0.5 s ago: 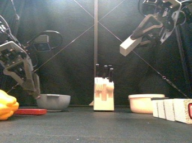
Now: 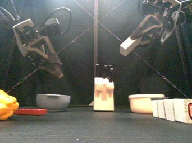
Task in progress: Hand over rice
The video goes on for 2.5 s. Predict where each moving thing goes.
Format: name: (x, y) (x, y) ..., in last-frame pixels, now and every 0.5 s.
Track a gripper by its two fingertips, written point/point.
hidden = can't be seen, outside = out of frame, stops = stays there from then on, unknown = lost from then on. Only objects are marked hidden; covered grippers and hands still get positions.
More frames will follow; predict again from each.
white rice box: (131, 44) (131, 44) (123, 41) (121, 39) stops
left gripper: (61, 64)/(62, 77) (92, 33)/(93, 49) (110, 36)/(108, 50) (116, 36)/(113, 49) (122, 37)/(119, 50) (121, 40)/(118, 50)
right gripper: (131, 38)/(134, 46) (131, 38)/(133, 45) (123, 35)/(126, 43) (121, 32)/(123, 40) stops

